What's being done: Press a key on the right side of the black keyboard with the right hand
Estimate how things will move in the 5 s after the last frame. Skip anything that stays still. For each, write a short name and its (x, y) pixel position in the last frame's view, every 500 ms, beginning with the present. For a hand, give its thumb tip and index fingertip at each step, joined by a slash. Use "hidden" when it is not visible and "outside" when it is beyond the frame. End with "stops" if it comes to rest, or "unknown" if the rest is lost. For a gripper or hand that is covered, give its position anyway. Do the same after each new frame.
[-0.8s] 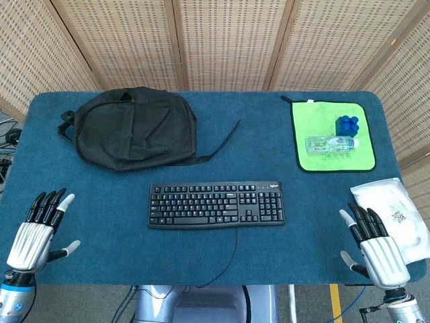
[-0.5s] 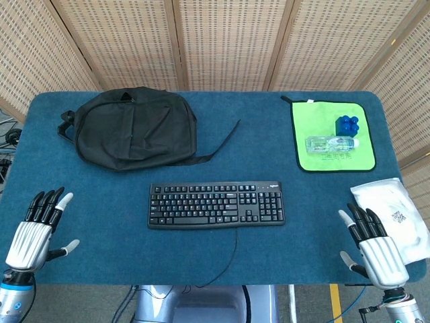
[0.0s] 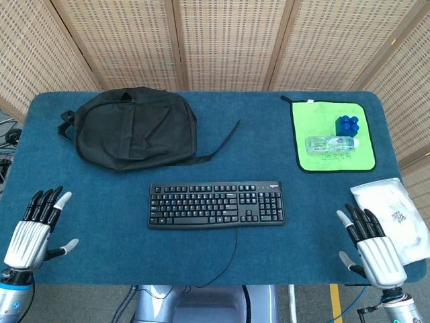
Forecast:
right robot hand: (340, 253)/(338, 212) (330, 242)/(325, 201) (312, 213)/(297, 180) (290, 210)/(275, 185) (271, 211)/(259, 191) (265, 210)/(253, 192) (264, 210)/(253, 193) (263, 210)/(252, 194) (261, 210)/(252, 195) (260, 210)/(251, 195) (257, 210)/(247, 195)

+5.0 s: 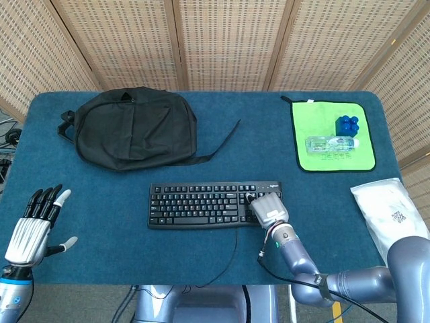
right robot hand: (257, 210)/(247, 195) (259, 210)/(249, 194) (265, 211)/(255, 195) (266, 211)/(257, 195) (267, 211)/(257, 195) (266, 211)/(256, 195) (265, 211)/(255, 195) (264, 211)/(255, 195) (265, 210)/(255, 194) (271, 210)/(260, 188) (297, 217)/(288, 183)

